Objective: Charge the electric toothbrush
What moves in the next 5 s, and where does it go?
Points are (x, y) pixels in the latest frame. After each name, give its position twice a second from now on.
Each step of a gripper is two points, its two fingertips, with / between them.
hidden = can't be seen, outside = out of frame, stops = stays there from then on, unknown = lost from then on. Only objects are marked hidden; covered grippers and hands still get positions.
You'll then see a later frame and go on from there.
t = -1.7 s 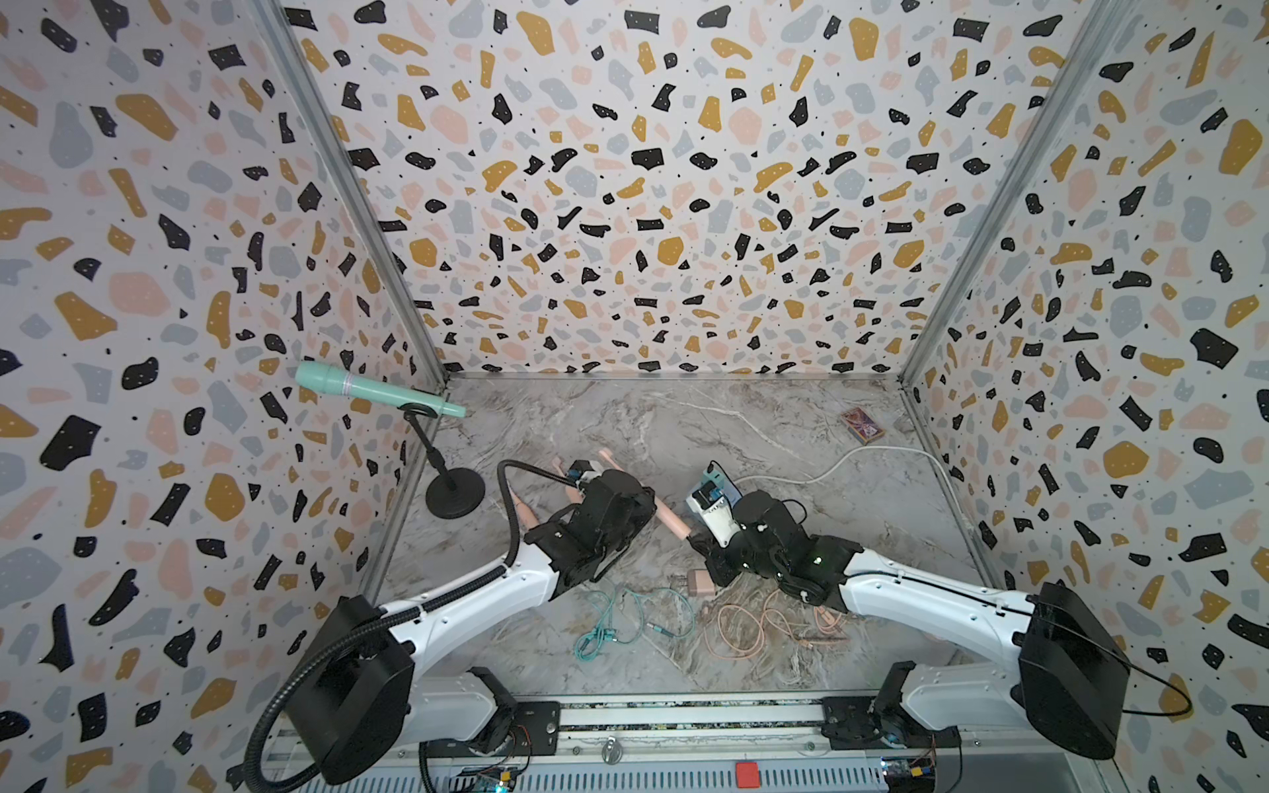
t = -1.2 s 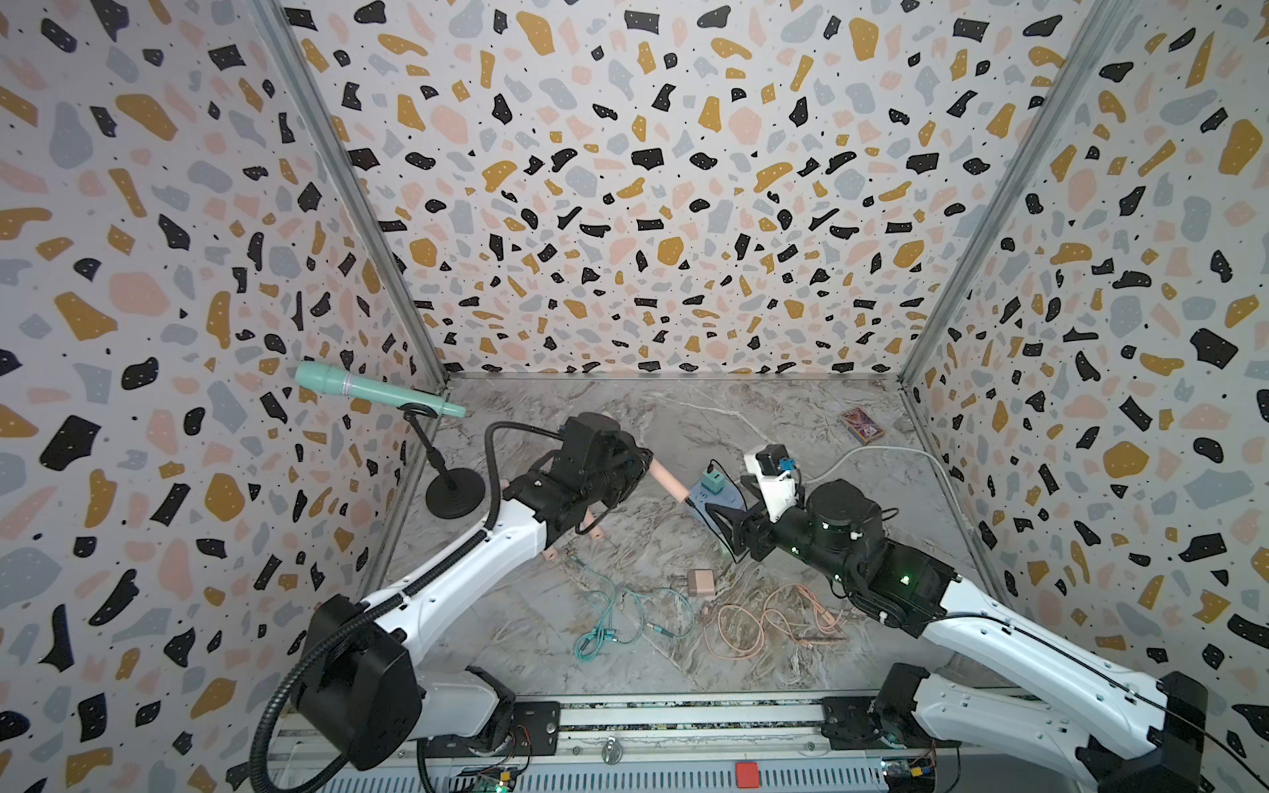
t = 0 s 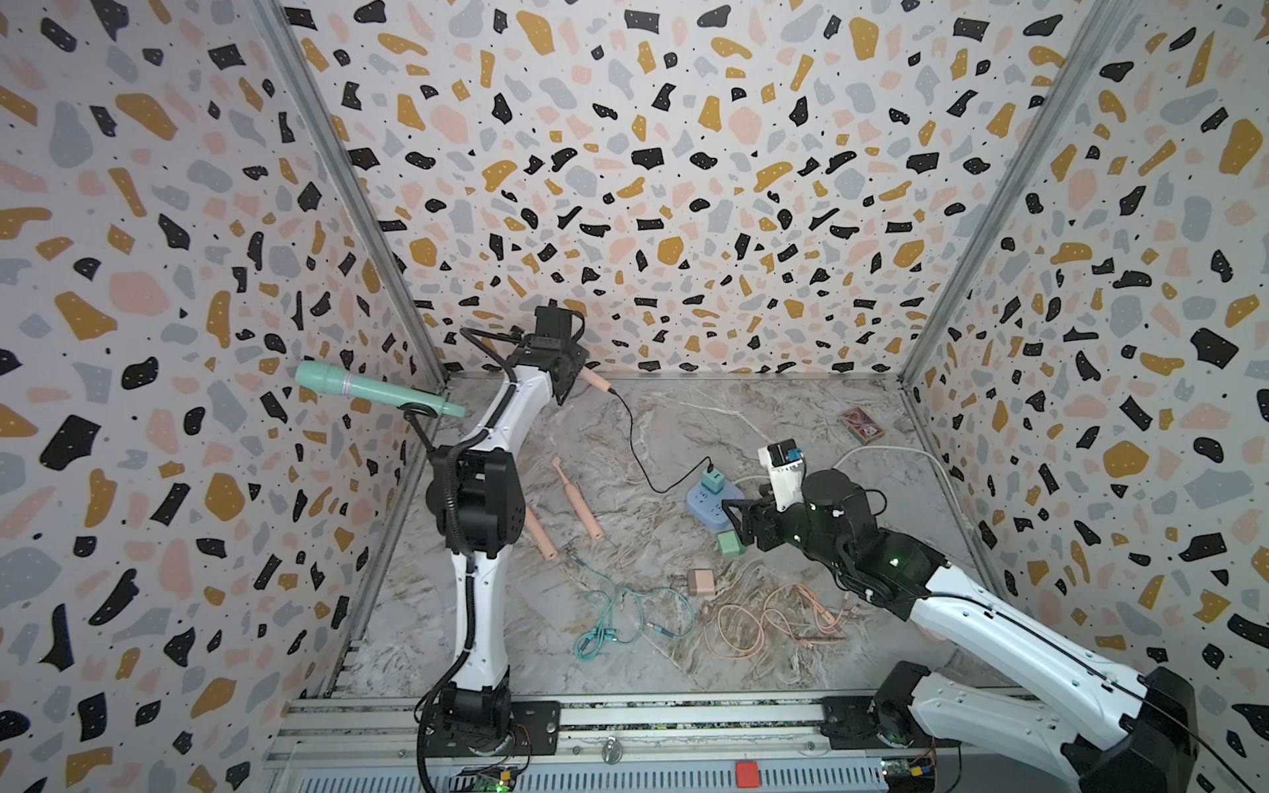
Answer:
pink electric toothbrush: (577, 369) (588, 396) (597, 418) hidden (597, 418) stops
black charging cable: (656, 448) (661, 471) (664, 490) stops
robot's left gripper: (573, 368)/(578, 359) (593, 406)/(600, 399) (584, 403)/(612, 381) (594, 422)/(639, 397) (576, 498)/(625, 475) (580, 508)/(631, 491) (576, 505)/(627, 488) (568, 507)/(619, 489) (566, 508)/(617, 489) (597, 520)/(639, 495) (677, 560)/(697, 531)
robot's right gripper: (723, 504)/(758, 490) (717, 516)/(751, 503) (718, 520)/(761, 508) (724, 554)/(768, 551) (806, 563)/(851, 588) (848, 576)/(873, 606) (725, 568)/(759, 570) (701, 634)/(724, 632) (695, 631)/(704, 630) (700, 620)/(702, 620) (700, 592)/(701, 590)

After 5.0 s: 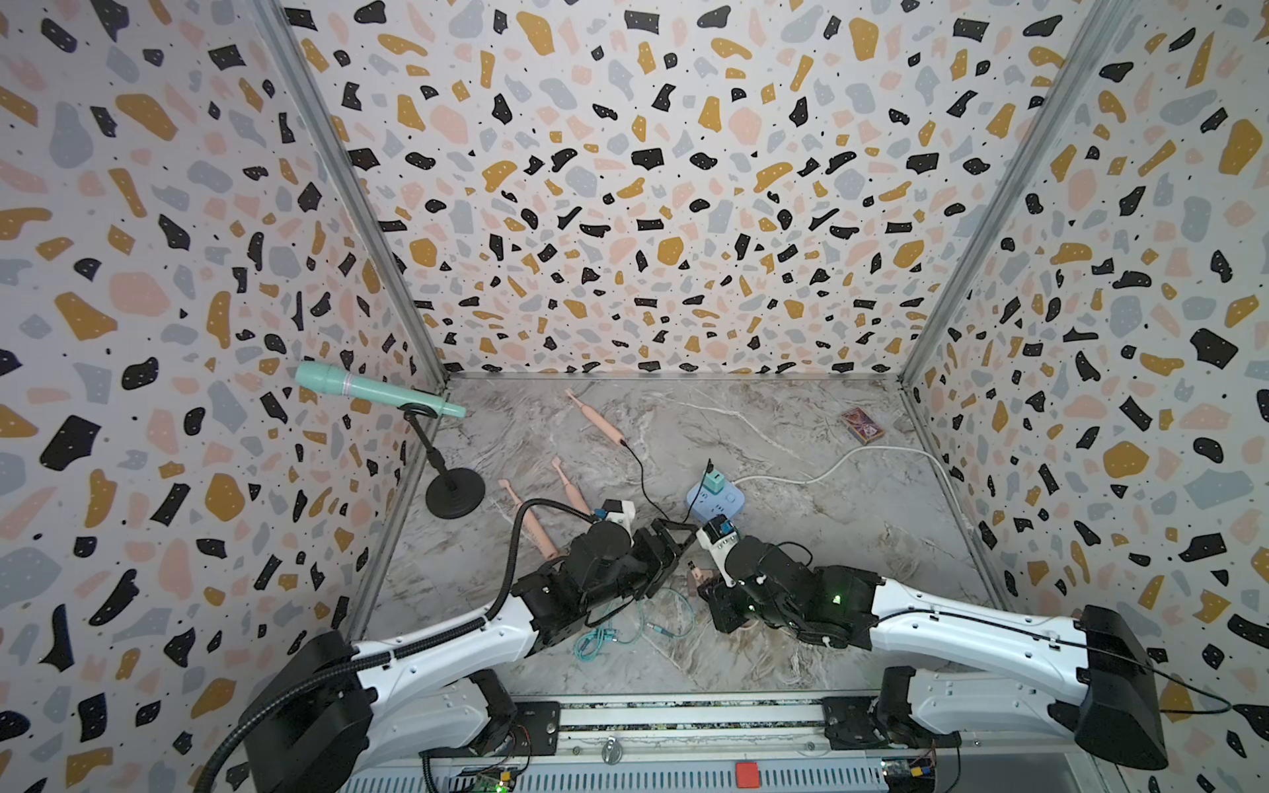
robot's left gripper: (677, 560)/(697, 531) (698, 559)/(711, 545) (695, 561)/(707, 553) (691, 555)/(702, 548) (688, 552)/(696, 547) (691, 549)/(694, 548) (672, 557)/(705, 535) (689, 552)/(703, 542) (696, 552)/(700, 549) (696, 555)/(701, 551) (680, 557)/(683, 553)
robot's right gripper: (700, 592)/(701, 590) (701, 584)/(703, 582) (700, 584)/(702, 583) (699, 586)/(701, 585) (697, 591)/(699, 589) (698, 588)/(700, 587) (698, 583)/(700, 582) (698, 580)/(700, 579) (699, 583)/(701, 582) (690, 590)/(712, 575) (707, 601)/(727, 576)

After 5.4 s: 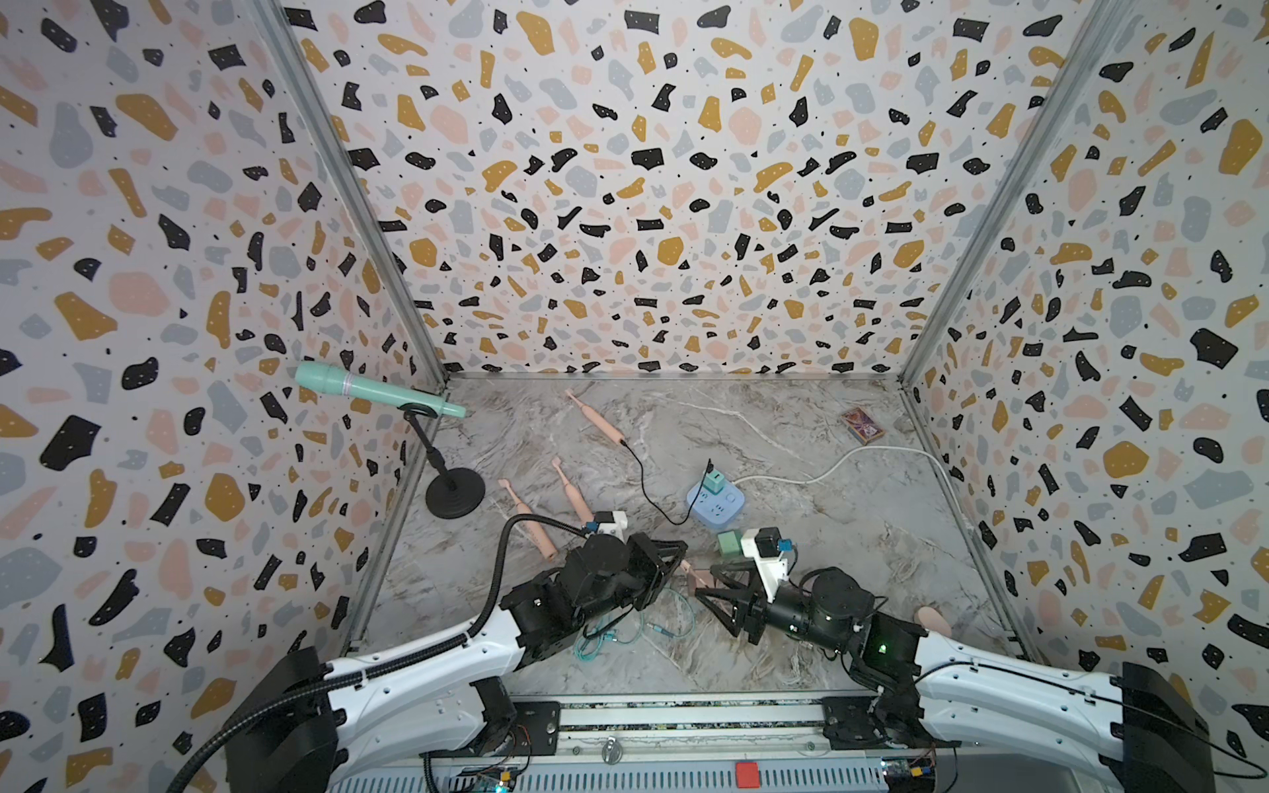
pink charging cable: (757, 615) (754, 612) (752, 611) (752, 611) (752, 611) (752, 611) (765, 611) (781, 609) (792, 601) stops
robot's left gripper: (683, 552)/(685, 547) (683, 551)/(685, 546) (679, 551)/(681, 546) (677, 549)/(679, 544) (674, 550)/(676, 545) (663, 551)/(670, 531) (625, 550)/(643, 512) (642, 565)/(673, 529) (671, 597)/(694, 551) (702, 590)/(720, 546) (697, 605)/(720, 567)
robot's right gripper: (697, 592)/(711, 571) (679, 574)/(689, 561) (679, 566)/(686, 558) (678, 568)/(683, 562) (678, 563)/(680, 561) (678, 561)/(680, 559) (730, 570)/(730, 567) (755, 581)/(756, 579) (774, 558)/(776, 557) (776, 554)/(779, 553) (785, 551)/(787, 550)

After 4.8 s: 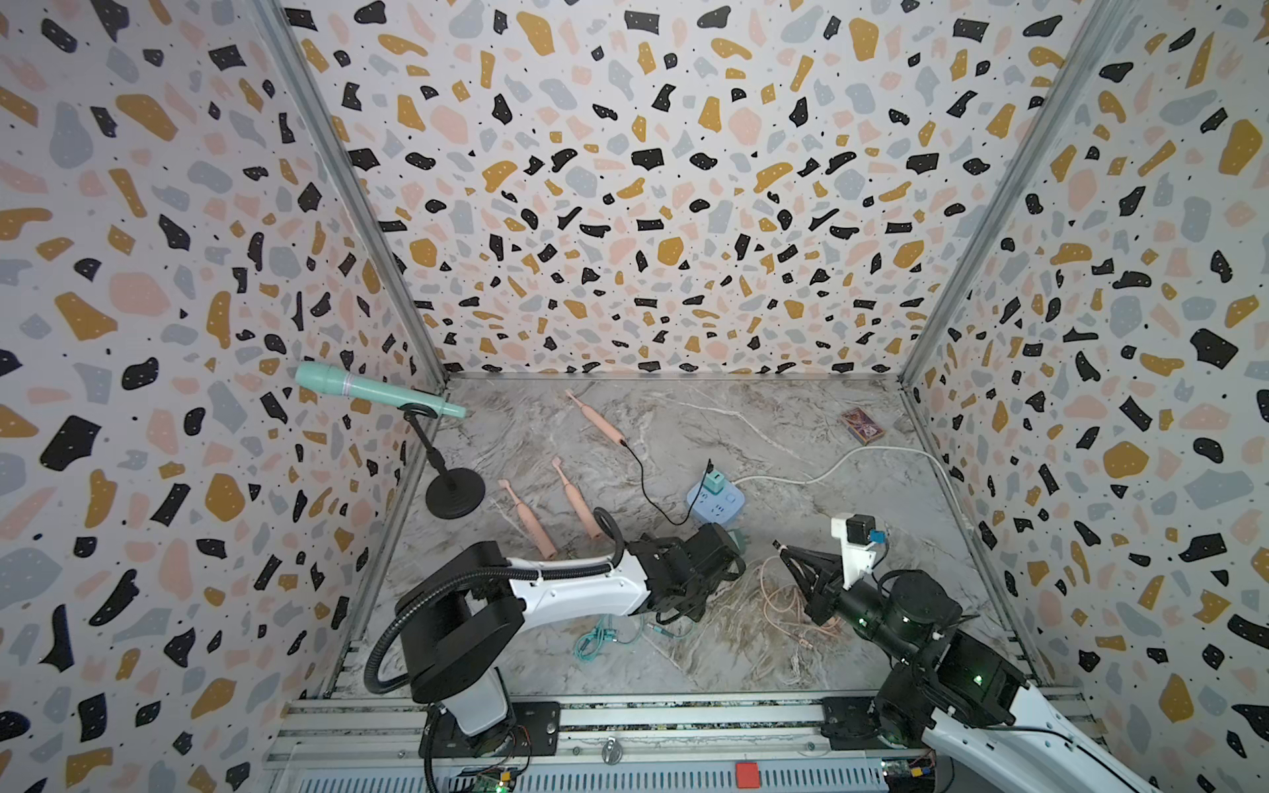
pink charger plug: hidden hidden (711, 585) (713, 584) (712, 583) (709, 583) (707, 585) (704, 587) (702, 587) (695, 567) (685, 537)
robot's left gripper: (703, 596)/(724, 557) (694, 606)/(715, 571) (688, 586)/(709, 561) (685, 581)/(718, 558) (687, 578)/(712, 567) (686, 580)/(720, 567) (688, 581)/(712, 574) (687, 581)/(721, 576) (690, 584)/(714, 581) (697, 579)/(719, 577) (687, 505)/(703, 491)

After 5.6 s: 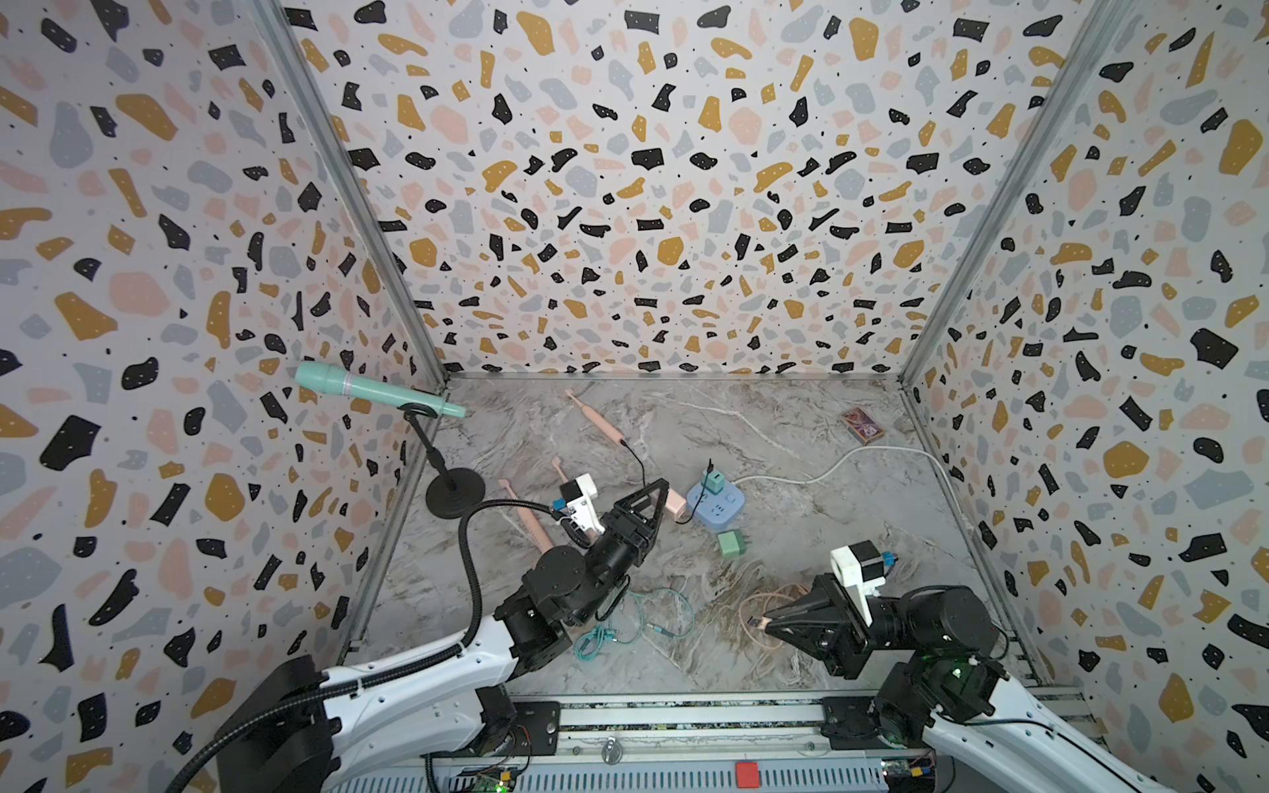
pink charger plug: (674, 504) (679, 505) (685, 522) (688, 540) (688, 545) stops
robot's left gripper: (664, 495)/(665, 484) (666, 496)/(665, 484) (679, 520)/(681, 502) (677, 539)/(685, 519) (676, 549)/(686, 529) (677, 549)/(687, 530) (676, 550)/(687, 530) (674, 548)/(686, 529) (678, 540)/(693, 522) (668, 542)/(684, 524) (678, 547)/(698, 532)
robot's right gripper: (764, 623)/(762, 618) (732, 569)/(732, 566) (709, 555)/(711, 552) (711, 553)/(714, 550) (711, 561)/(714, 559) (704, 564)/(706, 561) (701, 561)/(704, 558) (701, 563)/(703, 560) (704, 564)/(707, 561) (709, 570)/(712, 567) (707, 575)/(710, 572)

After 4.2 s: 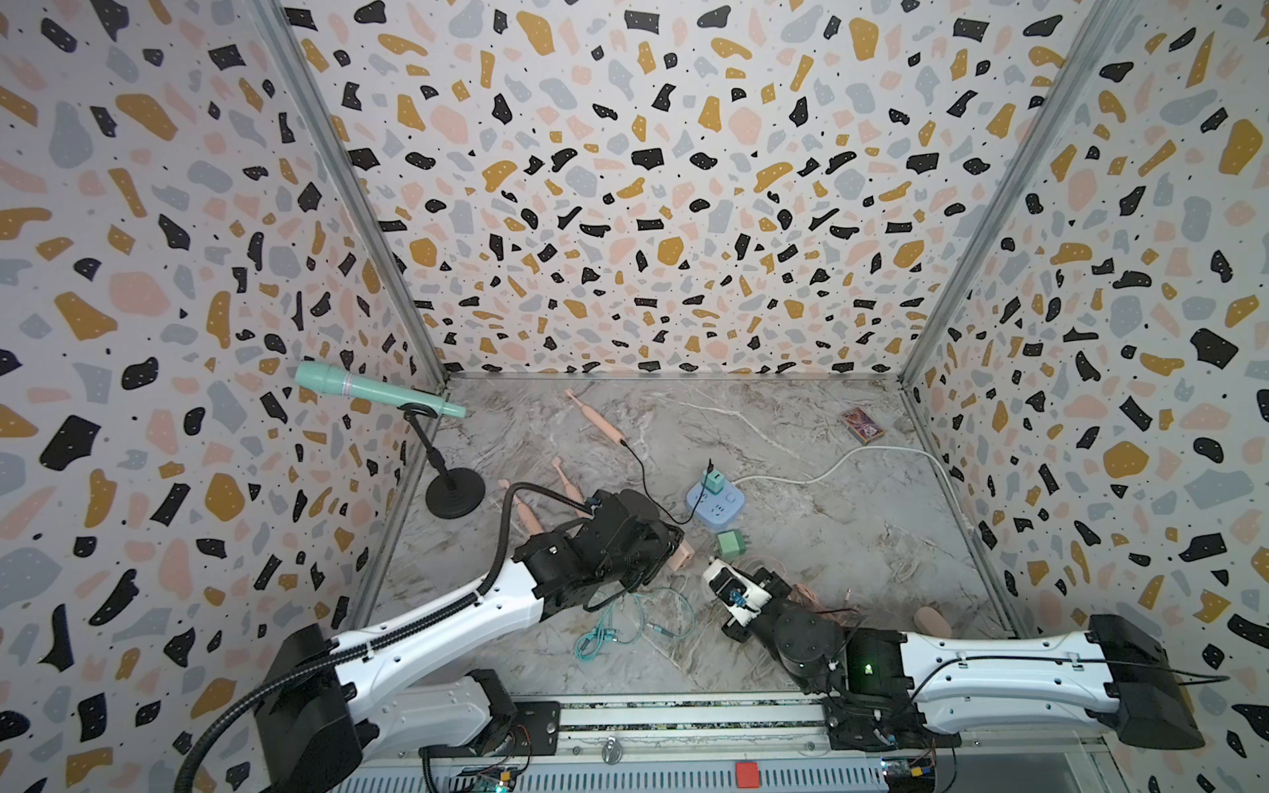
robot's right gripper: (712, 563)/(715, 560) (707, 571)/(710, 568) (714, 568)/(716, 565) (706, 573)/(709, 570) (704, 570)/(706, 567) (706, 568)/(709, 565) (703, 566)/(706, 563) (700, 566)/(703, 564) (697, 564)/(700, 561) (694, 556)/(698, 554) (695, 543)/(698, 541)

